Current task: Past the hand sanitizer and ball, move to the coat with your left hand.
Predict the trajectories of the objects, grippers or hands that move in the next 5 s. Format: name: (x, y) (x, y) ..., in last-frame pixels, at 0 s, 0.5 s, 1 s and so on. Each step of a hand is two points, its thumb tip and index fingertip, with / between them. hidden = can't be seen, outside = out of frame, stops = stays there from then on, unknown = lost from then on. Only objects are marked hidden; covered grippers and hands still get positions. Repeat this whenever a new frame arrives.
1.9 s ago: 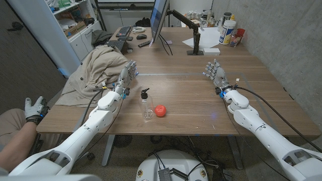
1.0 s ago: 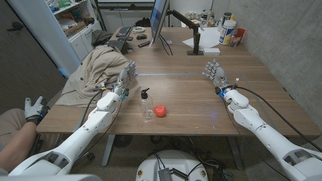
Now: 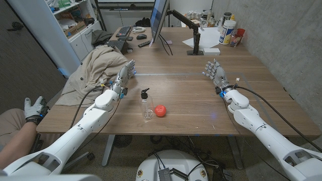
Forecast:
left robot hand: (133, 60)/(134, 62) (135, 59)/(135, 61) (138, 58)/(136, 59) (137, 57)/(135, 56) (136, 56)/(133, 54) (136, 56)/(132, 53) (136, 56)/(131, 52) (136, 57)/(130, 52) stops

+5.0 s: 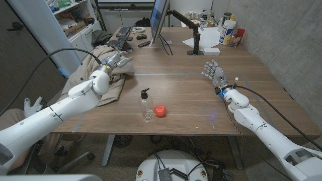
left robot hand: (132, 59)/(128, 52) (130, 58)/(126, 52) (128, 59)/(123, 52) (124, 60)/(119, 51) (119, 61)/(114, 51) (117, 62)/(112, 51) (117, 61)/(111, 51) (116, 60)/(109, 50) (115, 60)/(109, 50) (112, 60)/(106, 50) (109, 59)/(102, 50)
gloved human hand: (40, 98)/(27, 99) (41, 98)/(27, 99) (41, 98)/(28, 99) (41, 98)/(28, 99) (41, 98)/(28, 99) (41, 99)/(28, 100) (41, 99)/(27, 100) (39, 100)/(26, 102) (38, 100)/(24, 102) (34, 100)/(20, 103) (33, 99)/(20, 101)

